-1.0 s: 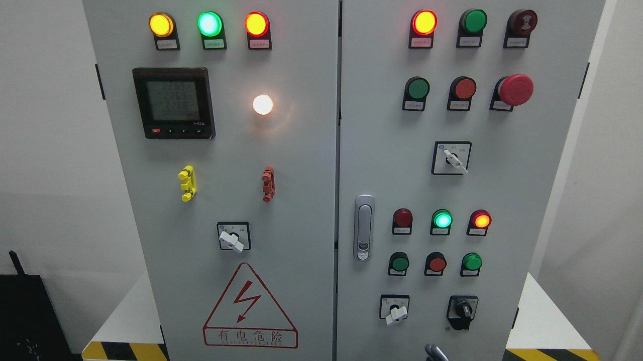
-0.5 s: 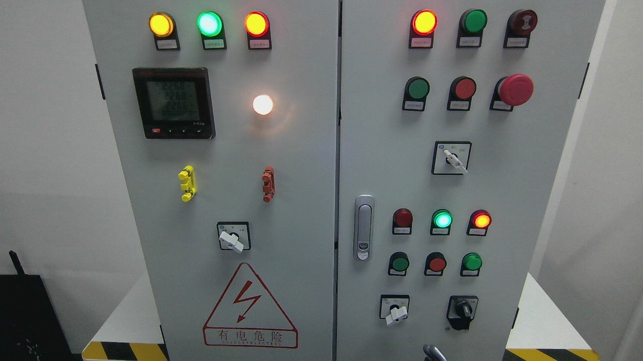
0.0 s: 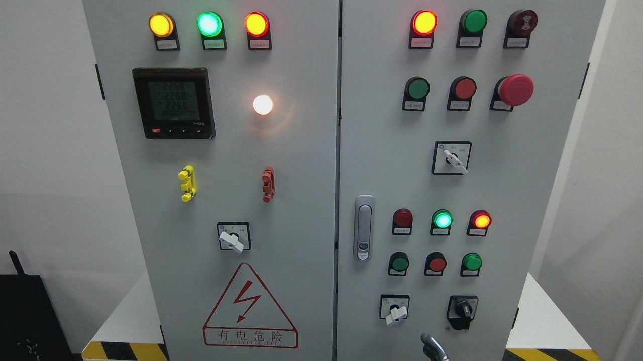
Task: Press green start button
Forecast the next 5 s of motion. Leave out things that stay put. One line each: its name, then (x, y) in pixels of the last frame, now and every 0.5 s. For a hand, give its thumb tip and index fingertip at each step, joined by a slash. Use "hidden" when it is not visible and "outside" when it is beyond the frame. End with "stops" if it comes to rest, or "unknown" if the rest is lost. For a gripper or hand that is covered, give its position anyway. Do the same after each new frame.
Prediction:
five-fingered robot hand: (410, 360)/(423, 336) (405, 360)/(419, 321) (402, 359)/(423, 308) (402, 353)/(426, 294) (401, 342)/(423, 284) (396, 331)/(416, 276) (390, 324)/(408, 271) (388, 319)/(403, 267) stops

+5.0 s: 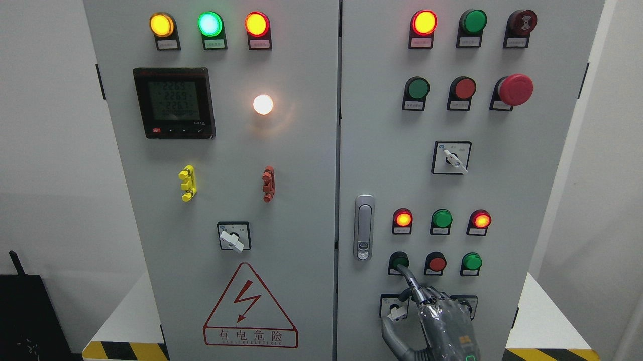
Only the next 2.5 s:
five-fingered robot hand: (385, 319)/(400, 267) (391, 321)/(407, 269) (401, 330)/(420, 279) (412, 338)/(433, 289) (427, 348)/(445, 300) (423, 357)/(436, 306)

